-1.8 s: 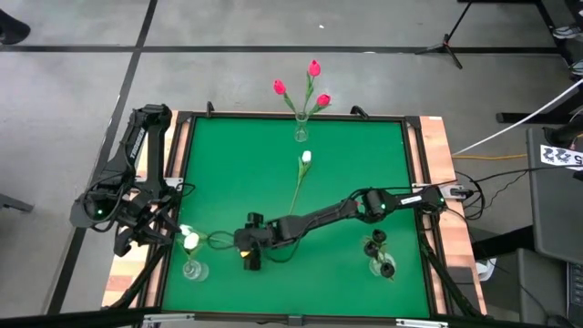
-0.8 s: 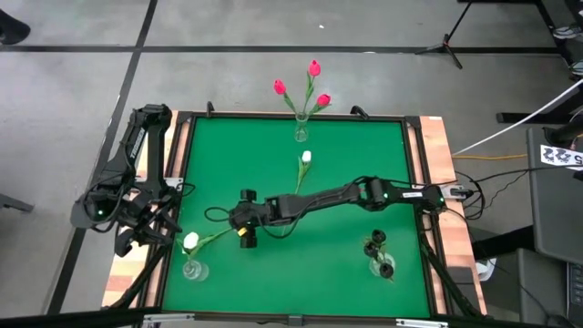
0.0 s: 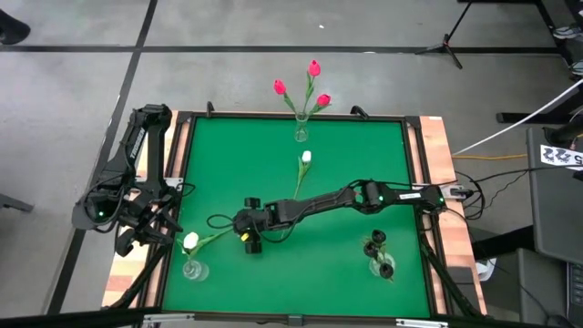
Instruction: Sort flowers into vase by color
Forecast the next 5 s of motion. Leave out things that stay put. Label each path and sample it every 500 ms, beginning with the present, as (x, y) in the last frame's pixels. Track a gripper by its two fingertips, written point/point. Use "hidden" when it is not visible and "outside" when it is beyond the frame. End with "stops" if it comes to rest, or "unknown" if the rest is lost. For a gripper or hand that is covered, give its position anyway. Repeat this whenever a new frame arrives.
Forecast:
white tulip: (221, 233) (219, 231) (216, 205) (205, 164) (189, 141) (186, 141) (186, 145) (193, 145) (197, 151) (200, 158) (207, 170)
robot's left gripper: (182, 232)/(174, 242) (182, 232)/(174, 242) (182, 231)/(174, 240) (185, 223)/(178, 231) (182, 203)/(175, 213) (167, 184)/(158, 198) (139, 161)/(123, 174) (80, 123)/(58, 138) (122, 91)/(103, 104) (127, 174)/(112, 188) outside
robot's right gripper: (243, 232)/(243, 223) (243, 230)/(243, 229) (233, 208)/(233, 208) (233, 163)/(233, 163) (208, 148)/(208, 148) (200, 150)/(200, 149) (201, 155)/(201, 155) (207, 152)/(207, 152) (207, 158)/(207, 158) (208, 162)/(208, 161) (211, 172)/(210, 172)

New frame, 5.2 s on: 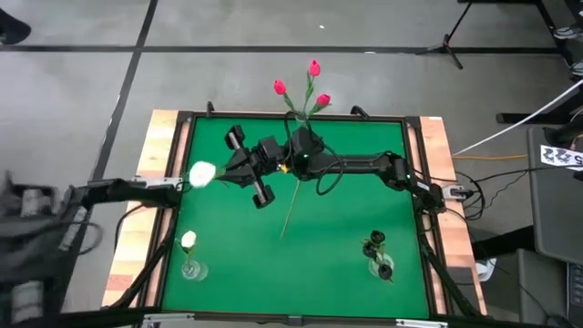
white tulip: (210, 176) (220, 171) (213, 174) (212, 175) (205, 178) (203, 178) (196, 173) (189, 165) (179, 150) (179, 145) (182, 143)
robot's left gripper: (58, 229)/(59, 237) (107, 122)/(107, 122) (87, 148)/(87, 148) (174, 197)/(174, 197) (183, 213)/(183, 213) (192, 218)/(192, 218) (209, 188)/(209, 188) (220, 165)/(219, 167) (215, 158)/(211, 167) (217, 147)/(211, 161) (213, 143)/(206, 156)
robot's right gripper: (214, 175)/(213, 175) (217, 173)/(217, 172) (216, 174)/(215, 174) (215, 175)/(215, 174) (213, 177)/(213, 176) (214, 180)/(213, 180) (216, 191)/(215, 190) (202, 169)/(202, 168) (202, 156)/(202, 156) (201, 150)/(201, 150) (202, 150)/(202, 149)

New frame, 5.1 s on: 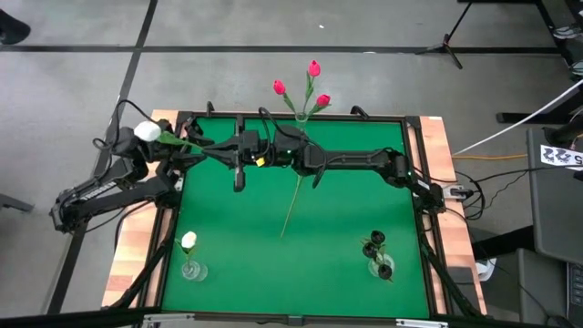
white tulip: (183, 143) (183, 137) (182, 141) (183, 142) (183, 138) (182, 138) (182, 136) (180, 135) (168, 133) (145, 153) (128, 145)
robot's left gripper: (214, 142)/(207, 156) (224, 148)/(215, 161) (214, 137)/(208, 152) (215, 142)/(208, 156) (220, 142)/(215, 153) (216, 145)/(214, 150) (215, 147)/(215, 147) (214, 146)/(214, 147) (197, 160)/(197, 160) (174, 193)/(174, 193) (158, 185)/(158, 185)
robot's right gripper: (202, 149)/(202, 149) (203, 144)/(203, 144) (203, 147)/(203, 146) (203, 145)/(203, 145) (203, 145)/(203, 145) (203, 147)/(203, 146) (203, 147)/(203, 146) (203, 154)/(203, 146) (217, 164)/(209, 147) (233, 165)/(223, 147) (232, 169)/(222, 151)

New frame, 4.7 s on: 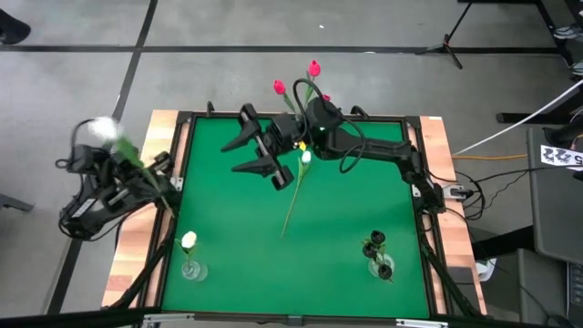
white tulip: (136, 164) (122, 132) (124, 104) (172, 122) (173, 172) (145, 181) (104, 215) (117, 226) (145, 234) (158, 239) (159, 243)
robot's left gripper: (162, 194)/(162, 194) (164, 174)/(164, 174) (182, 132)/(182, 132) (221, 166)/(221, 166) (201, 201)/(201, 201) (175, 201)/(175, 201) (148, 238)/(148, 238) (149, 260)/(149, 260) (166, 245)/(166, 245) (172, 247)/(172, 247) (172, 253)/(172, 253)
robot's right gripper: (232, 168)/(222, 150) (232, 169)/(222, 151) (234, 167)/(224, 149) (283, 150)/(269, 129) (282, 150)/(270, 129) (277, 149)/(266, 128) (274, 152)/(263, 131) (266, 152)/(258, 131) (263, 160)/(255, 138) (261, 158)/(254, 137) (260, 156)/(253, 135)

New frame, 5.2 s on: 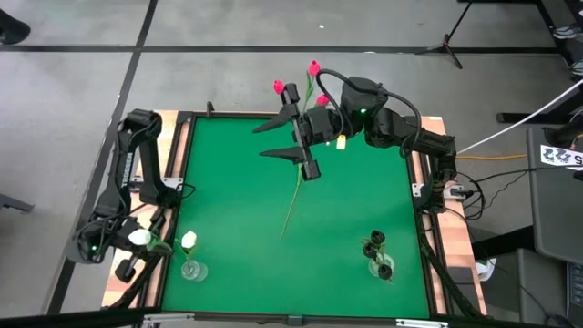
white tulip: (159, 246) (164, 242) (169, 238) (172, 238) (172, 243) (172, 248) (174, 250) (177, 256) (184, 264) (192, 273) (196, 275)
robot's left gripper: (173, 254)/(173, 254) (179, 253)/(179, 253) (180, 255)/(180, 255) (186, 252)/(186, 252) (187, 256)/(187, 256) (182, 260)/(182, 260) (185, 259)/(185, 259) (186, 263)/(186, 263) (186, 266)/(186, 268) (188, 263)/(184, 272) (187, 250)/(180, 262)

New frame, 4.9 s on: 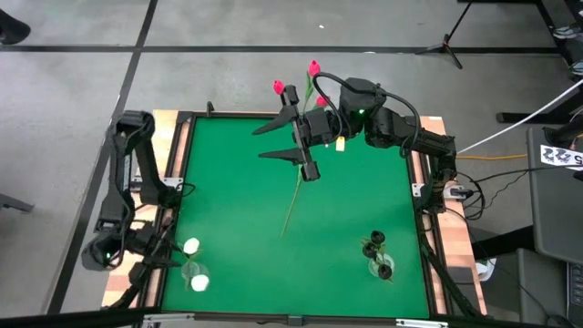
white tulip: (297, 191) (297, 191) (297, 191) (297, 191) (297, 191) (294, 190) (290, 190) (259, 164) (228, 138) (212, 135) (207, 147)
robot's left gripper: (187, 254)/(181, 266) (191, 220)/(185, 229) (199, 207)/(195, 213) (196, 206)/(189, 211) (195, 198)/(188, 203) (196, 196)/(190, 201) (197, 196)/(190, 201) (197, 193)/(191, 199) (199, 185)/(194, 193) (202, 177)/(199, 186) (209, 182)/(206, 192)
robot's right gripper: (259, 156)/(253, 135) (273, 151)/(275, 136) (280, 170)/(289, 162) (291, 184)/(301, 183) (290, 188)/(300, 187) (296, 190)/(298, 190) (290, 190)/(290, 190) (252, 162)/(252, 162) (227, 136)/(227, 136) (214, 147)/(214, 147) (211, 155)/(211, 155)

